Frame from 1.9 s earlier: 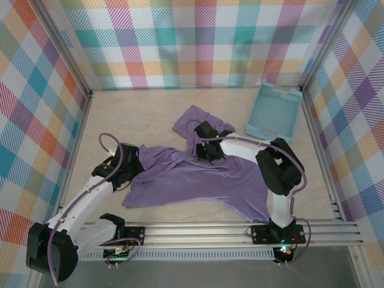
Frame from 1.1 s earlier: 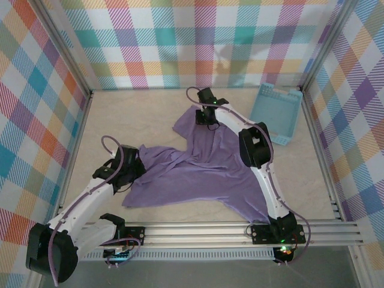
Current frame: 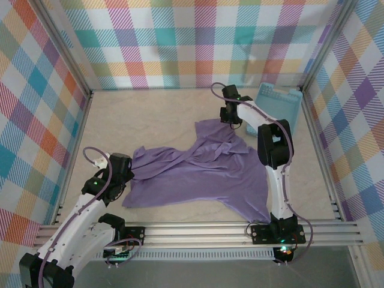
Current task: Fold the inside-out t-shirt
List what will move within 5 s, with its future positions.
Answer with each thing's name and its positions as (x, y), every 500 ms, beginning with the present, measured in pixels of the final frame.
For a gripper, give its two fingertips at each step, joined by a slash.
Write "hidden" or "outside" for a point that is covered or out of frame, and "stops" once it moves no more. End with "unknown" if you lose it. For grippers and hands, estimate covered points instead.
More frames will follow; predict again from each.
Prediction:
purple t-shirt: (205, 170) (205, 170) (205, 169) (201, 154) (191, 140) (180, 137) (183, 143) (185, 146) (187, 150) (188, 153) (188, 153)
robot's left gripper: (120, 172)/(121, 172) (120, 172)/(121, 172) (122, 153)/(122, 153) (116, 111)/(116, 111) (113, 105)/(114, 104) (99, 101)/(99, 101) (98, 120)/(98, 120) (105, 142)/(105, 142) (111, 146)/(111, 146) (113, 151)/(113, 151) (106, 157)/(112, 148)
robot's right gripper: (224, 119)/(231, 120) (224, 117)/(230, 117) (228, 114)/(228, 114) (244, 64)/(244, 64) (240, 48)/(241, 48) (230, 65)/(230, 65) (225, 74)/(225, 74) (232, 113)/(232, 113) (242, 122)/(242, 122) (245, 120)/(246, 120) (236, 124)/(246, 127)

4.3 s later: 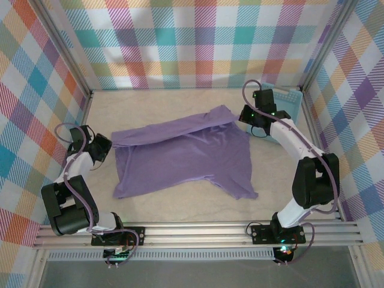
robot's left gripper: (110, 144)/(110, 144) (112, 165)/(115, 160) (121, 130)/(128, 121) (120, 145)/(126, 136) (119, 147)/(126, 136) (124, 151)/(139, 138) (119, 190)/(133, 176) (124, 176)/(138, 164) (115, 166)/(130, 153) (115, 184)/(124, 174) (116, 179)/(119, 176)
robot's right gripper: (245, 114)/(245, 115) (241, 137)/(247, 140) (216, 101)/(226, 103) (214, 110)/(222, 112) (220, 105)/(228, 108) (225, 126)/(236, 128) (238, 173)/(249, 175) (234, 163)/(240, 165) (241, 151)/(250, 154) (244, 168)/(253, 171) (245, 170)/(254, 173)

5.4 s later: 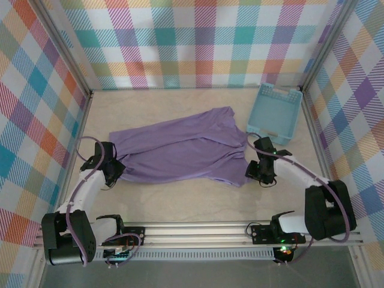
purple t-shirt: (185, 149) (186, 148) (186, 148) (185, 145) (182, 142) (181, 141) (180, 142) (179, 142) (178, 142) stops
robot's left gripper: (116, 173)/(117, 173) (117, 173)/(117, 173) (116, 173)/(117, 173) (117, 187)/(117, 187) (115, 161)/(115, 161) (111, 155)/(111, 154) (112, 158)/(112, 158) (111, 160)/(113, 158) (102, 159)/(111, 150) (120, 153)/(131, 145) (114, 156)/(124, 147)
robot's right gripper: (250, 175)/(259, 179) (252, 175)/(257, 177) (259, 168)/(259, 168) (267, 151)/(268, 151) (241, 112)/(242, 113) (232, 95)/(233, 95) (228, 106)/(229, 106) (231, 122)/(232, 122) (229, 119)/(237, 119) (218, 109)/(227, 109) (221, 131)/(230, 132)

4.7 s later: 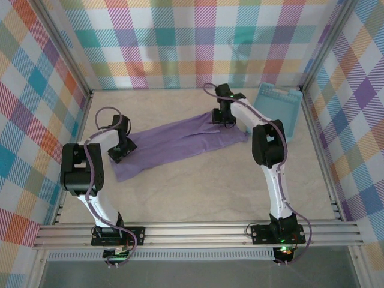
purple t-shirt: (178, 142) (177, 145) (176, 145) (176, 146) (175, 146) (177, 149) (184, 149) (192, 145) (203, 147) (200, 153) (195, 155)
robot's left gripper: (119, 158)/(129, 150) (113, 158)/(125, 147) (115, 152)/(131, 140) (110, 161)/(123, 149) (110, 161)/(123, 149) (110, 163)/(123, 149) (116, 169)/(129, 155) (122, 170)/(137, 158) (136, 164)/(152, 152) (141, 168)/(155, 158) (156, 171)/(166, 165)
robot's right gripper: (217, 121)/(226, 121) (222, 130)/(230, 131) (221, 114)/(234, 115) (223, 127)/(238, 128) (220, 132)/(230, 133) (225, 134)/(226, 134) (234, 126)/(235, 126) (238, 114)/(239, 114) (244, 105)/(245, 104) (208, 126)/(209, 126) (196, 136)/(197, 135)

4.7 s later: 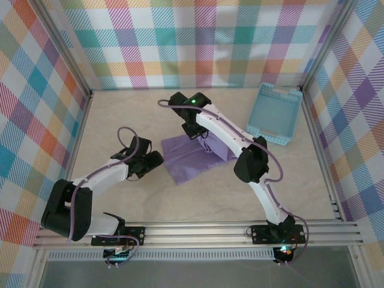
purple t-shirt: (197, 155) (194, 155) (192, 155) (191, 155) (191, 156) (191, 156) (191, 157) (187, 161) (185, 162) (187, 161) (190, 162)
robot's left gripper: (146, 169)/(159, 160) (156, 172)/(163, 168) (156, 172)/(162, 169) (157, 172)/(161, 170) (157, 171)/(161, 168) (148, 166)/(153, 163) (145, 166)/(152, 162) (142, 166)/(149, 161) (138, 170)/(145, 165) (137, 172)/(145, 167) (158, 169)/(168, 165)
robot's right gripper: (200, 132)/(201, 131) (194, 137)/(195, 136) (188, 136)/(189, 136) (183, 137)/(184, 136) (175, 141)/(181, 139) (188, 128)/(200, 126) (197, 137)/(207, 133) (180, 155)/(189, 151) (172, 170)/(177, 167) (172, 181)/(179, 175) (194, 144)/(203, 141)

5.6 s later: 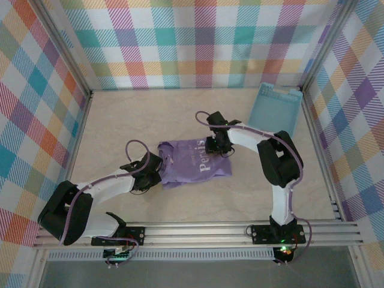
robot's left gripper: (149, 180)/(153, 178) (161, 165)/(169, 162) (163, 172)/(171, 169) (162, 152)/(172, 150) (151, 153)/(162, 150) (156, 162)/(166, 157) (157, 162)/(166, 157) (157, 162)/(166, 156) (158, 161)/(167, 156) (165, 153)/(172, 147) (156, 152)/(167, 146)
robot's right gripper: (209, 151)/(217, 151) (206, 145)/(215, 145) (220, 150)/(228, 150) (217, 175)/(224, 175) (195, 133)/(204, 132) (192, 132)/(199, 129) (194, 133)/(206, 130) (194, 140)/(206, 139) (195, 139)/(201, 137) stops

